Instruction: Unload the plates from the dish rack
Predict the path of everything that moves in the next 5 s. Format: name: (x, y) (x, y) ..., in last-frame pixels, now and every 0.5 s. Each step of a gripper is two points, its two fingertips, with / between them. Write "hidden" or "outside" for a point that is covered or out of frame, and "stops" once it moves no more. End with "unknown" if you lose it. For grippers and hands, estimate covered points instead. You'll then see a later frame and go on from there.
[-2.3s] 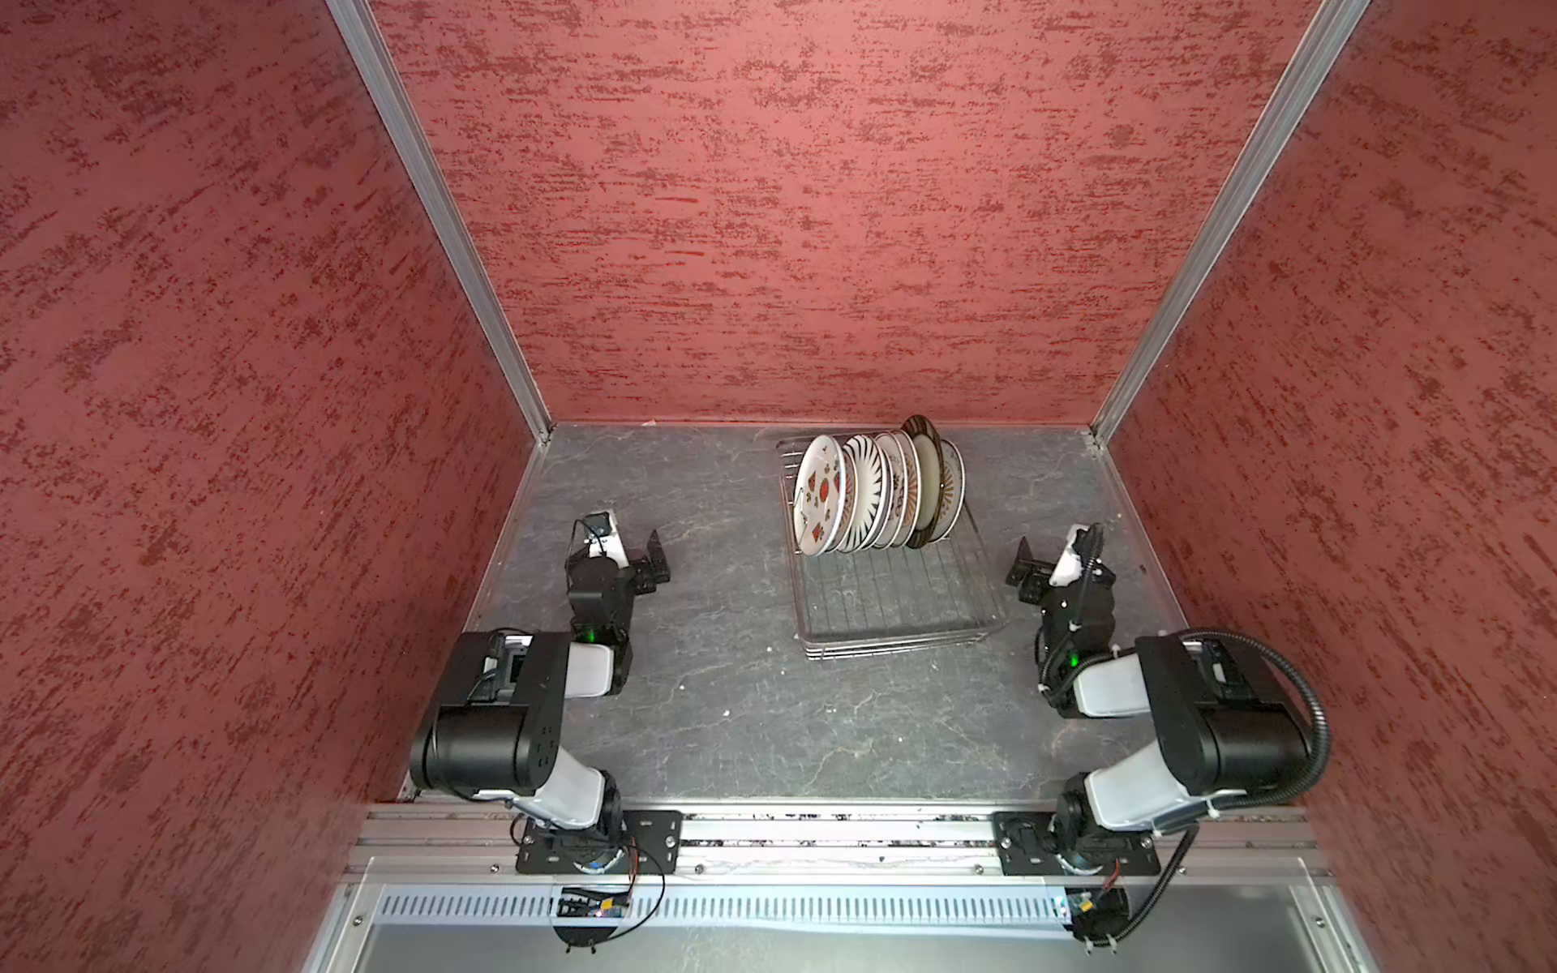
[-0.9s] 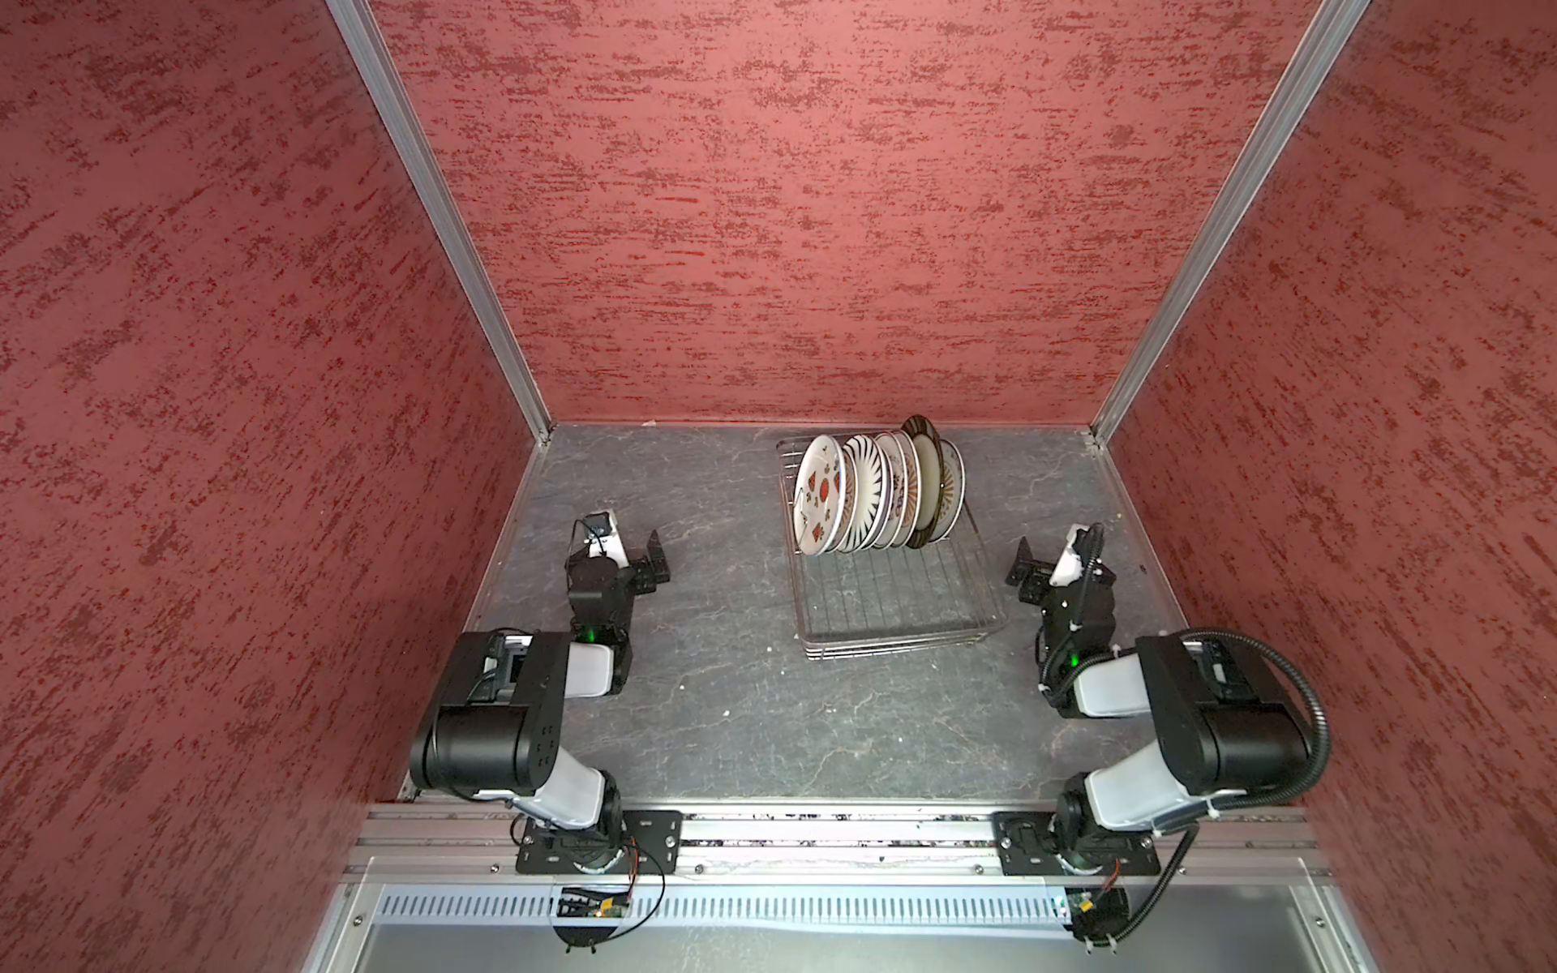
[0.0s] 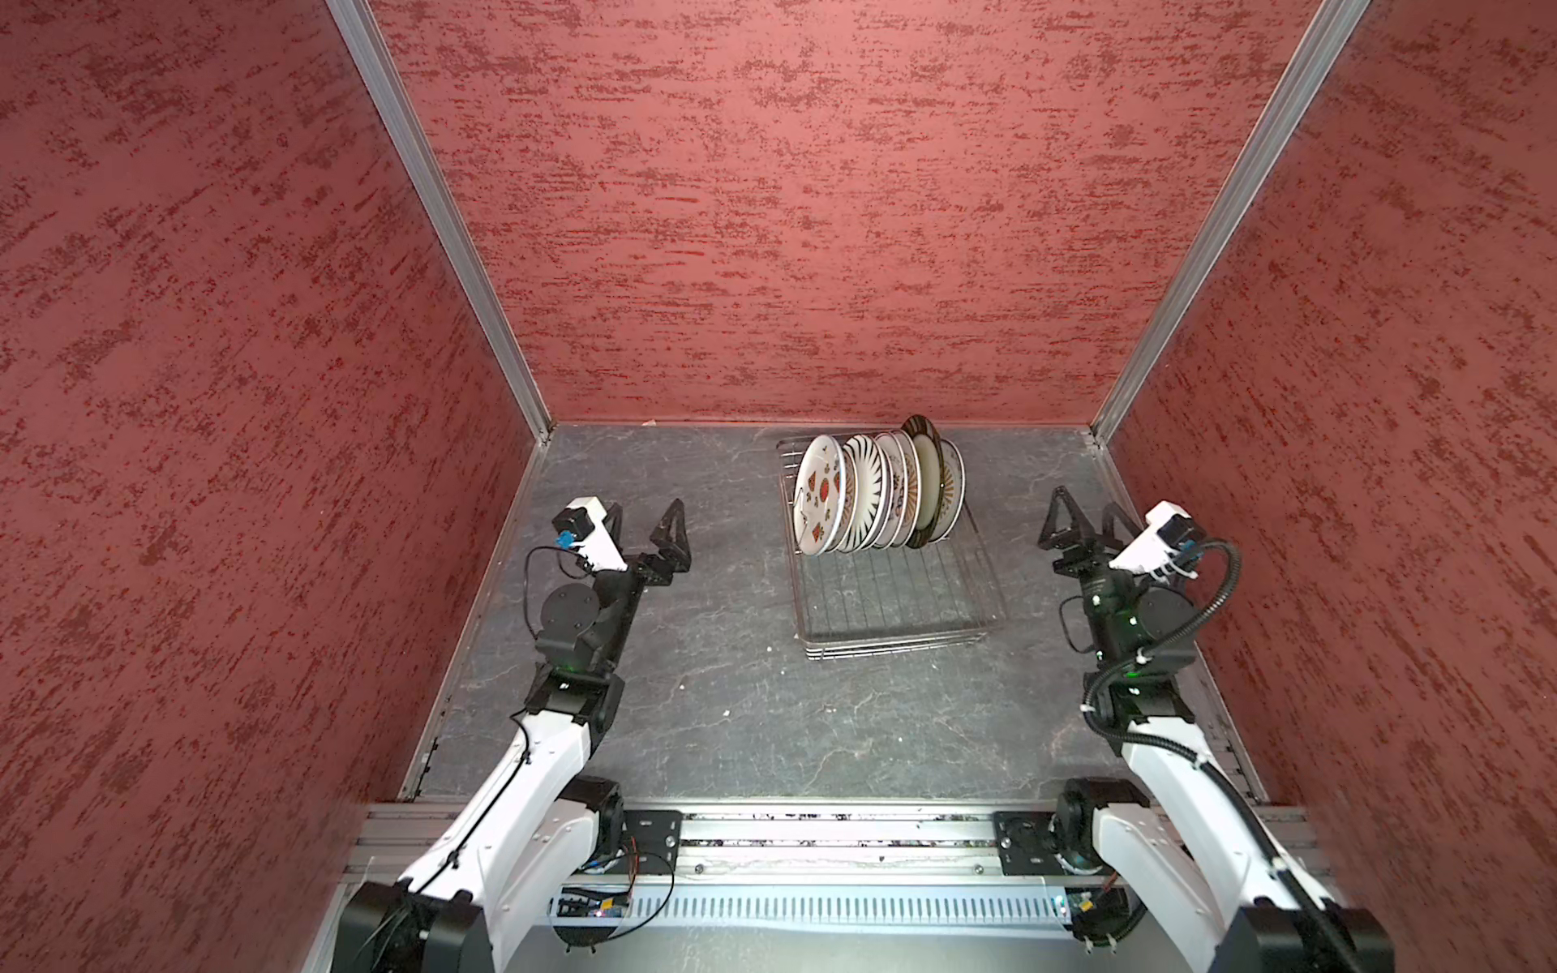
cream plate with dark striped rim: (925, 482) (925, 482) (925, 482) (925, 482) (925, 482) (925, 482) (927, 475) (940, 444) (957, 467) (931, 471) (905, 475)
robot's left gripper: (622, 506)/(679, 503) (672, 518)/(703, 503) (730, 490)/(767, 477) (744, 495)/(787, 480) (748, 498)/(790, 482) (747, 498)/(790, 482) (745, 500)/(787, 485) (746, 502)/(789, 490) (758, 506)/(800, 507) (775, 497)/(812, 516) (757, 498)/(793, 503)
robot's right gripper: (1057, 489)/(1106, 505) (1019, 480)/(1054, 488) (946, 407)/(990, 417) (930, 430)/(950, 431) (934, 450)/(944, 450) (935, 451)/(940, 450) (936, 450)/(941, 449) (965, 422)/(971, 421) (992, 451)/(999, 451) (1002, 474)/(1008, 475) (967, 473)/(970, 475)

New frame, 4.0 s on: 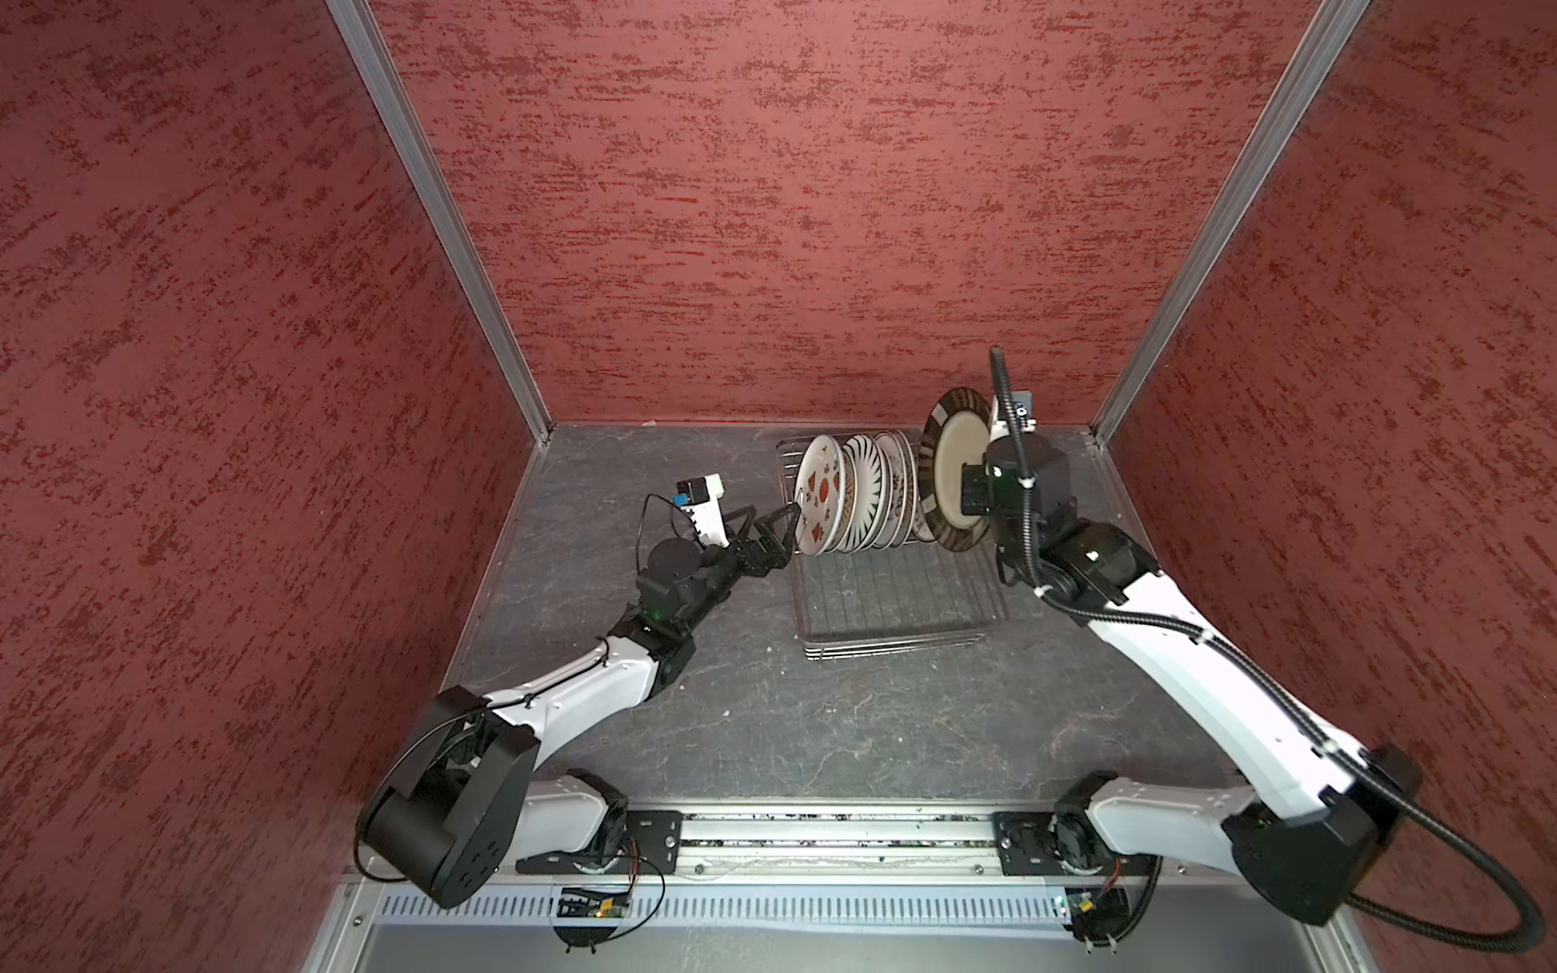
cream plate with dark striped rim: (958, 467) (933, 471) (907, 475) (881, 479) (868, 477) (854, 479) (850, 477) (847, 475) (828, 477) (805, 480) (765, 484)
robot's left gripper: (756, 507)/(798, 507) (774, 497)/(812, 515) (758, 498)/(795, 505) (785, 487)/(805, 480) (807, 491)/(817, 482) (804, 489)/(811, 481) (806, 490)/(810, 485) (804, 491)/(806, 488) (799, 492)/(801, 490) (777, 499)/(778, 496) (719, 503)/(720, 500)
robot's right gripper: (989, 451)/(996, 451) (1006, 473)/(1012, 474) (969, 473)/(973, 475) (936, 481)/(938, 484) (921, 482)/(922, 486) (902, 485)/(903, 488) (896, 483)/(897, 487) (893, 480)/(895, 485) (894, 445)/(900, 476) (916, 444)/(918, 468) (904, 447)/(909, 451)

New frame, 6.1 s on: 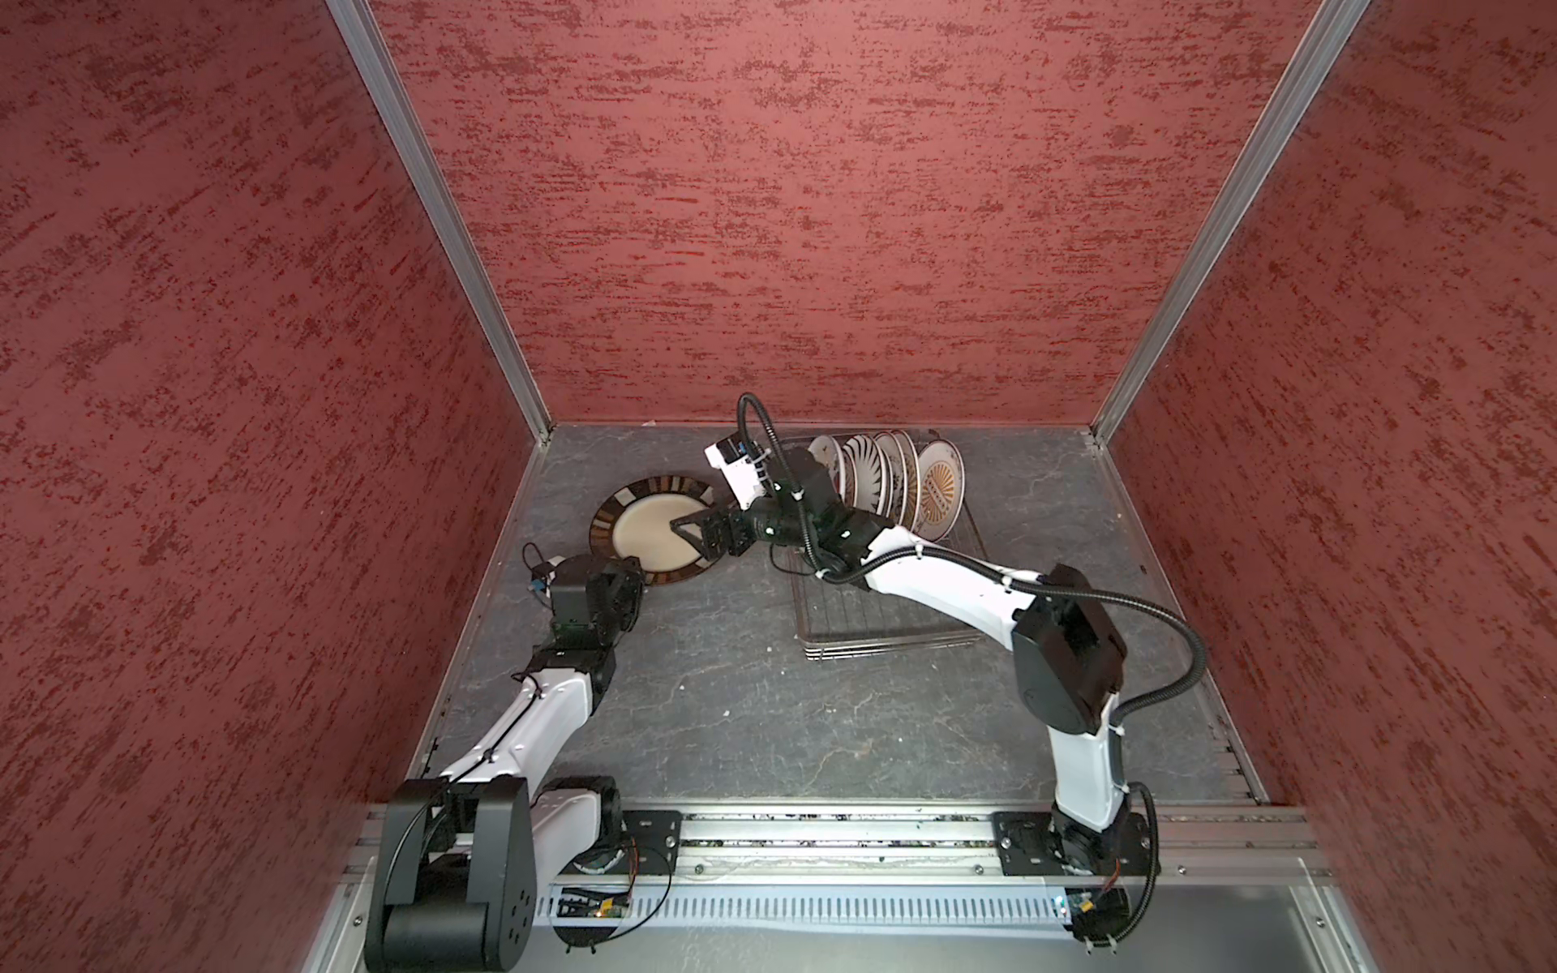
robot's left gripper: (634, 561)/(634, 558) (624, 569)/(625, 566) (626, 561)/(626, 558) (627, 557)/(627, 554) (616, 550)/(617, 542) (615, 553)/(615, 536) (611, 562)/(612, 526) (596, 574)/(597, 526) (587, 584)/(600, 534) (582, 586)/(605, 539) (658, 557)/(697, 542)
robot's right gripper: (673, 525)/(713, 495) (669, 549)/(707, 518) (671, 552)/(709, 520) (668, 553)/(705, 521) (665, 542)/(703, 510) (664, 543)/(703, 511) (664, 542)/(704, 511) (664, 542)/(706, 511) (660, 537)/(706, 504) (696, 531)/(749, 501) (765, 524)/(825, 505)

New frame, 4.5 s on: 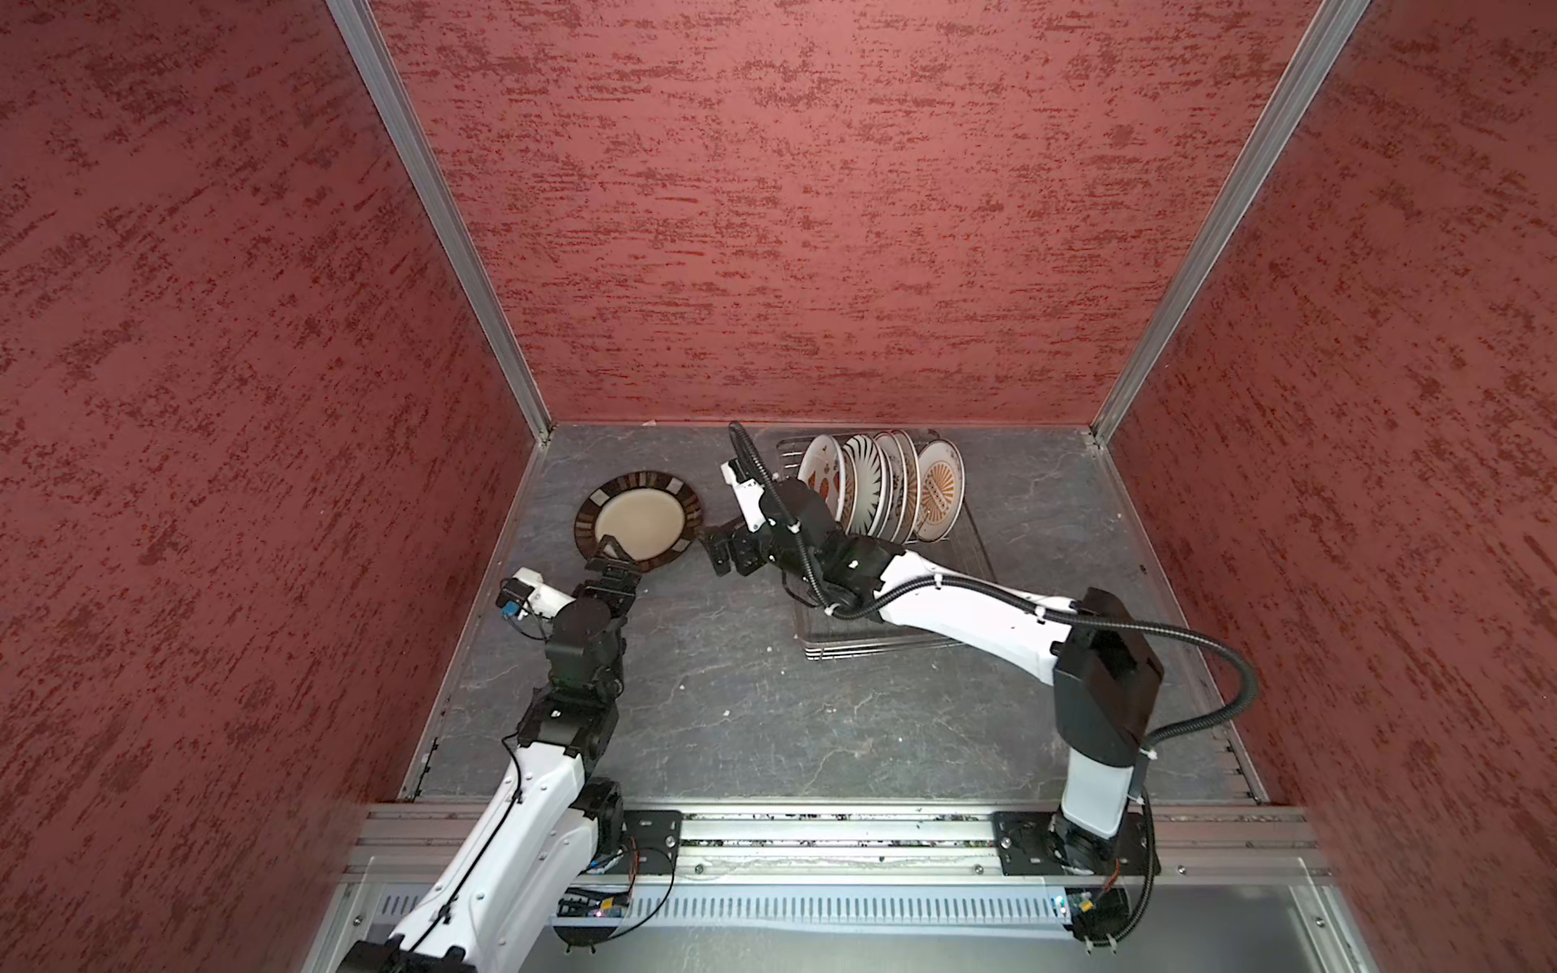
robot's left gripper: (586, 583)/(612, 538) (661, 556)/(700, 543) (719, 566)/(752, 570) (747, 562)/(779, 570) (748, 566)/(780, 569) (741, 559)/(766, 559) (732, 559)/(759, 559) stops
robot's right gripper: (699, 530)/(753, 500) (768, 524)/(829, 505) (800, 529)/(860, 517) (829, 505)/(872, 501) (829, 477)/(856, 477) (830, 478)/(850, 477) (829, 473)/(844, 472) (827, 474)/(841, 473) (827, 468)/(835, 468) stops

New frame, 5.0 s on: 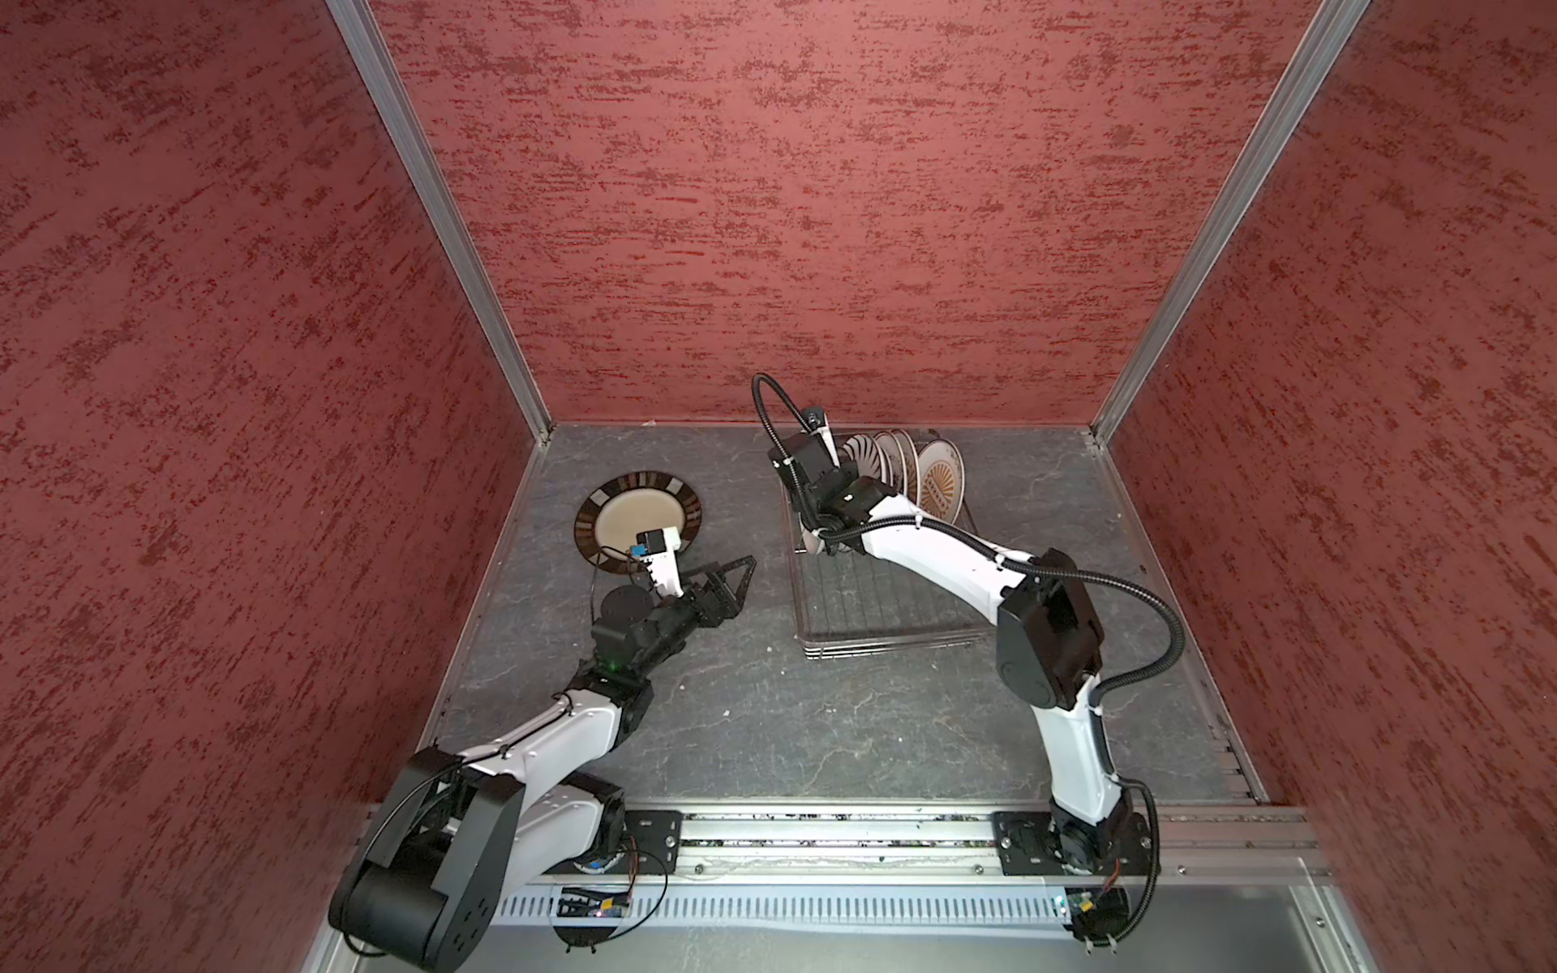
white watermelon-pattern plate: (815, 491) (824, 485) (837, 486) (851, 521) (858, 557) (855, 583) (839, 592) (827, 588) (820, 577) (800, 568) (745, 545)
robot's left gripper: (721, 565)/(753, 561) (720, 564)/(753, 560) (717, 572)/(750, 568) (729, 572)/(763, 580) (747, 578)/(777, 597) (774, 585)/(800, 613) (784, 589)/(797, 604) (793, 604)/(797, 608) (786, 590)/(789, 593) (772, 587)/(776, 588) (720, 570)/(723, 569)
robot's right gripper: (826, 464)/(834, 463) (837, 452)/(845, 451) (862, 463)/(870, 462) (893, 505)/(900, 504) (911, 541)/(916, 540) (893, 564)/(896, 562) (878, 571)/(880, 568) (876, 567)/(878, 564) (860, 551)/(865, 543) (850, 565)/(870, 535) (855, 558)/(879, 528)

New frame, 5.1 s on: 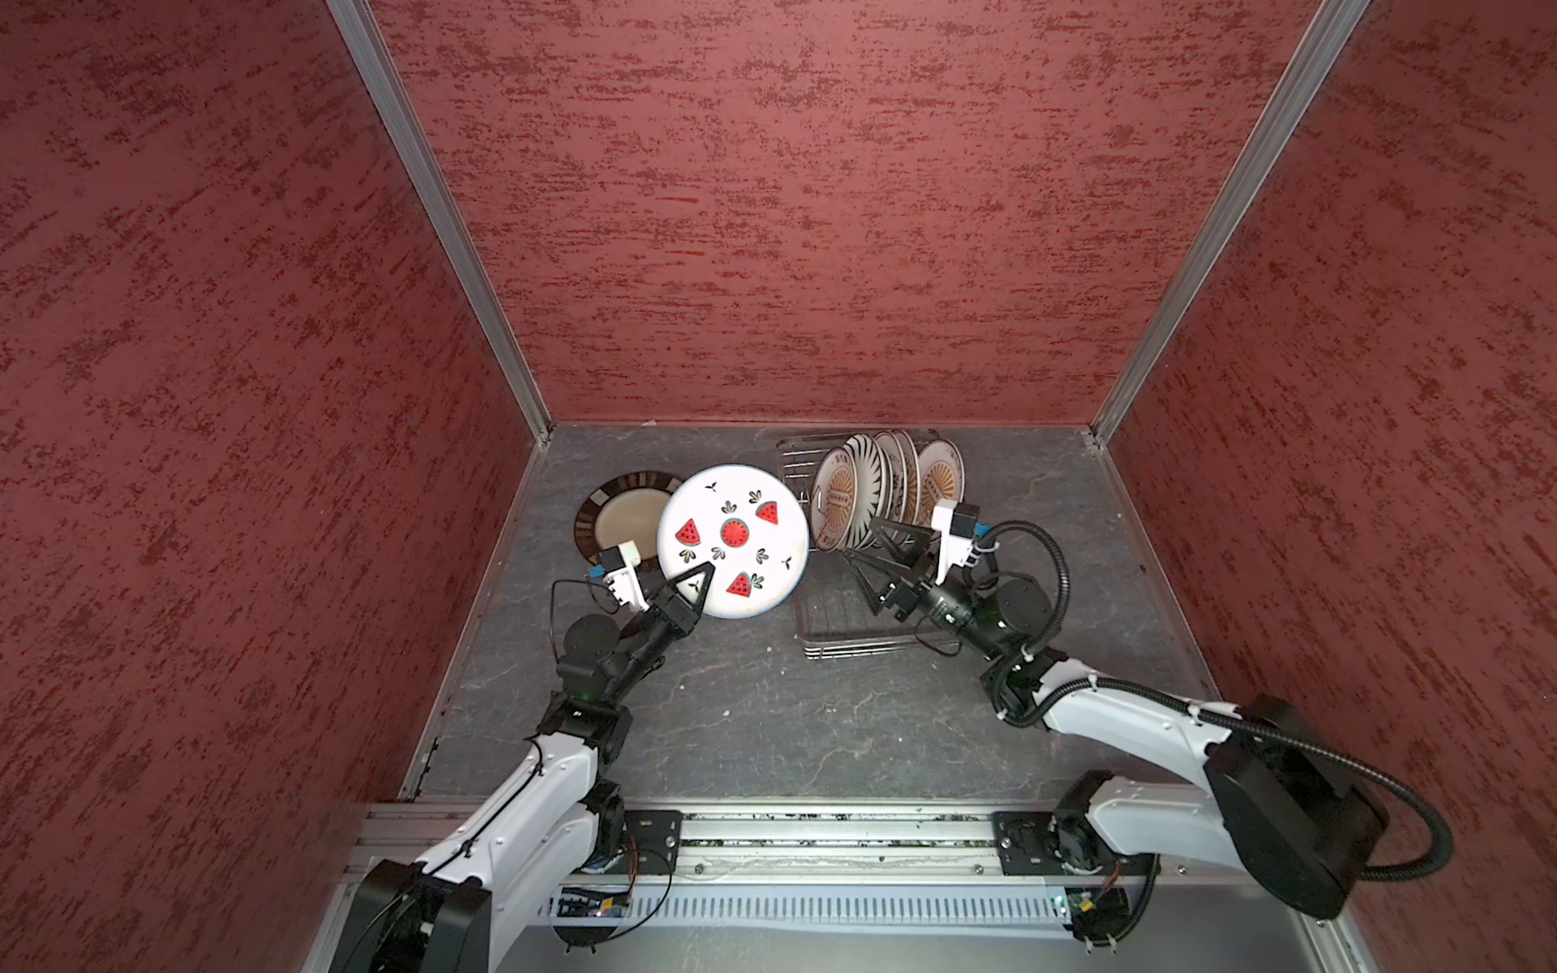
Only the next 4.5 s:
white watermelon-pattern plate: (732, 540) (667, 540) (643, 529) (629, 522) stops
robot's left gripper: (708, 567)/(711, 565) (655, 571)/(656, 566) (634, 559)/(635, 554) (627, 555)/(628, 550) (622, 550)/(623, 544) (623, 552)/(624, 544) (615, 558)/(621, 532) stops
robot's right gripper: (844, 553)/(870, 523) (757, 557)/(790, 523) (713, 551)/(755, 521) (692, 548)/(735, 521) stops

